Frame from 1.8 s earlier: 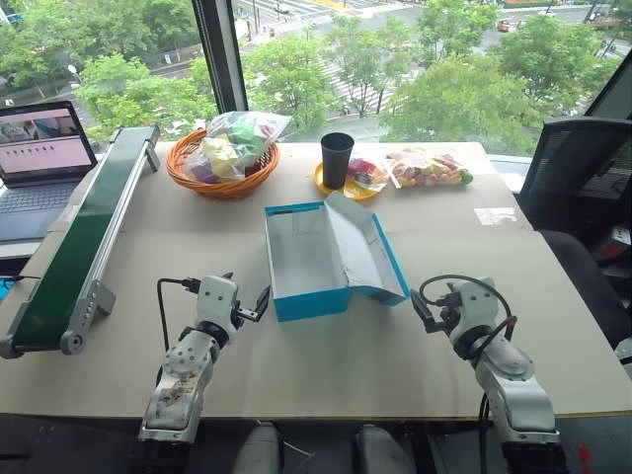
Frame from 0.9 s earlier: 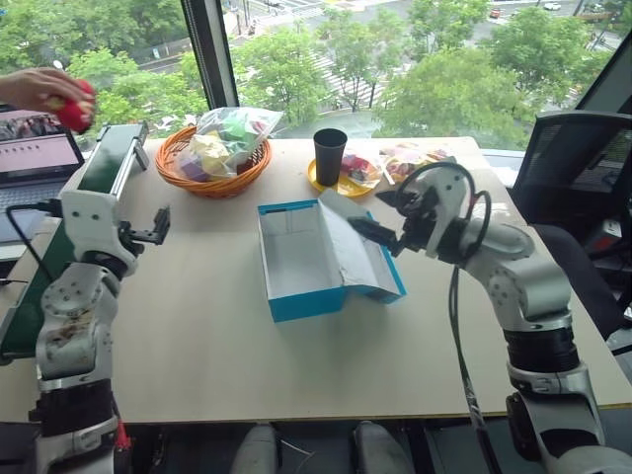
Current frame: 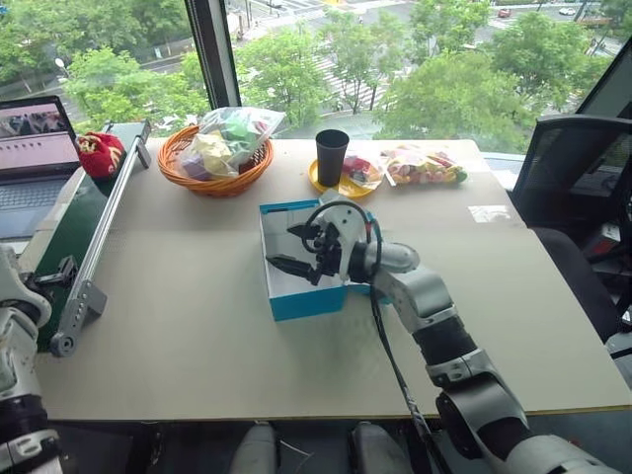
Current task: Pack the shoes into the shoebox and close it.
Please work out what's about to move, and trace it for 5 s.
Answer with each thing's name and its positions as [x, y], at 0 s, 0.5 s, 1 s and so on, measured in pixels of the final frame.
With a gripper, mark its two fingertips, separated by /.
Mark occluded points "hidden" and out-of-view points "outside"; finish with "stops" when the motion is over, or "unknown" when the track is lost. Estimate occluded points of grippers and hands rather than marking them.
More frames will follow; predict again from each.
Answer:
red shoe with yellow laces: [101, 155] [82, 184] [65, 215] [47, 241] [100, 190] [241, 154] [313, 141] [321, 147] [323, 134] [288, 178] [318, 257]
left gripper: [12, 257]/[71, 257] [23, 245]/[82, 245] [25, 243]/[83, 245] [21, 246]/[71, 255] [77, 199]/[124, 205] [218, 170]/[255, 178] [289, 160]/[323, 170] [299, 167]/[334, 176] [283, 184]/[318, 199] [209, 199]/[247, 220] [203, 209]/[244, 228]
right gripper: [266, 259]/[286, 229] [273, 242]/[298, 217] [276, 233]/[303, 209] [281, 226]/[309, 202] [284, 218]/[311, 199] [311, 170]/[326, 163] [340, 150]/[349, 149] [342, 143]/[354, 146] [341, 119]/[352, 123] [300, 164]/[310, 150] [318, 243]/[327, 233]

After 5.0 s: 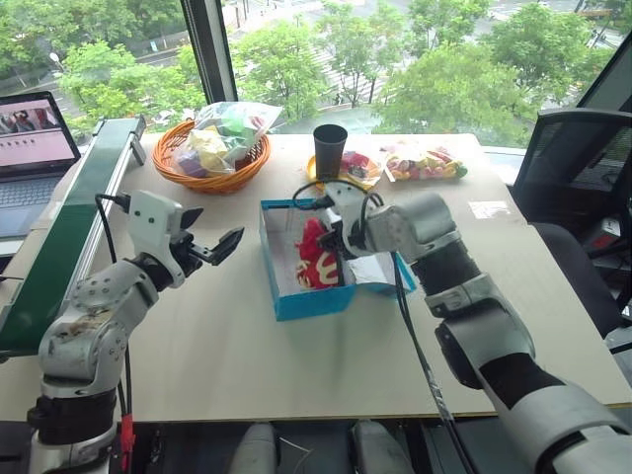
red shoe with yellow laces: hidden hidden hidden hidden [109, 124] [99, 140] [87, 165] [72, 196] [53, 230] [64, 223] [75, 215]
left gripper: [203, 209]/[244, 228] [176, 215]/[219, 230] [132, 223]/[180, 234] [55, 240]/[114, 244] [36, 246]/[94, 247] [25, 244]/[83, 243] [16, 229]/[71, 230] [4, 209]/[47, 202] [22, 233]/[67, 238] [38, 224]/[73, 231] [54, 215]/[79, 224]
right gripper: [318, 243]/[327, 233] [301, 208]/[318, 198] [284, 194]/[306, 179] [264, 220]/[287, 191] [256, 234]/[280, 206] [250, 236]/[274, 209] [247, 235]/[271, 209] [253, 241]/[275, 213] [264, 257]/[284, 224] [263, 250]/[284, 218] [262, 243]/[283, 212]

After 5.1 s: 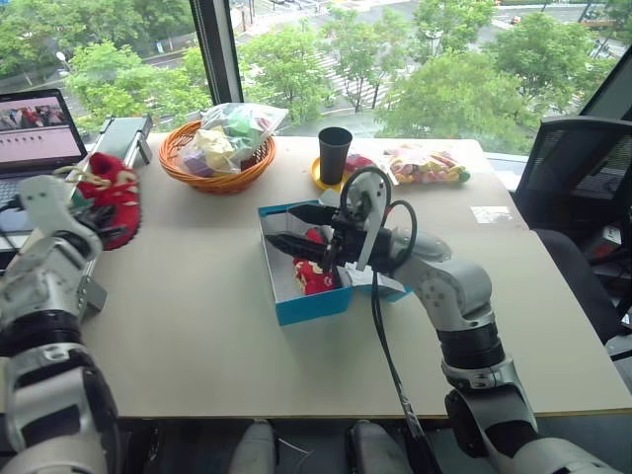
red shoe with yellow laces: [112, 200] [226, 204] [302, 196] [312, 193] [300, 196] [272, 178] [278, 230] [288, 259] stops
left gripper: [91, 202]/[115, 209] [211, 204]/[228, 212] [288, 199]/[302, 205] [296, 197]/[310, 203] [285, 197]/[299, 202] [229, 227]/[253, 244] [207, 243]/[235, 265] [207, 255]/[236, 275] [210, 259]/[238, 279] [240, 244]/[261, 272] [261, 234]/[277, 266]
right gripper: [265, 237]/[287, 209] [294, 201]/[306, 198] [324, 195]/[329, 201] [318, 185]/[324, 193] [307, 199]/[316, 197] [281, 181]/[292, 179] [285, 231]/[295, 225] [293, 259]/[298, 243] [300, 262]/[305, 243] [351, 267]/[360, 253] [369, 292]/[381, 287]

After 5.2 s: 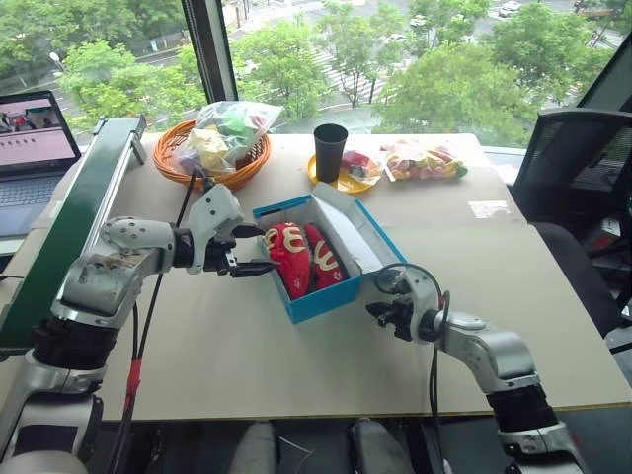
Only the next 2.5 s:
blue shoebox with hinged lid: [325, 254] [317, 254] [305, 255] [298, 256] [302, 257] [306, 258]
left gripper: [265, 232]/[279, 265] [254, 237]/[267, 273] [243, 243]/[254, 282] [241, 250]/[254, 288] [236, 254]/[253, 288] [230, 259]/[253, 287]
right gripper: [365, 307]/[376, 306] [351, 287]/[357, 275] [321, 274]/[328, 267] [301, 254]/[310, 248] [345, 257]/[362, 242] [388, 261]/[414, 237]

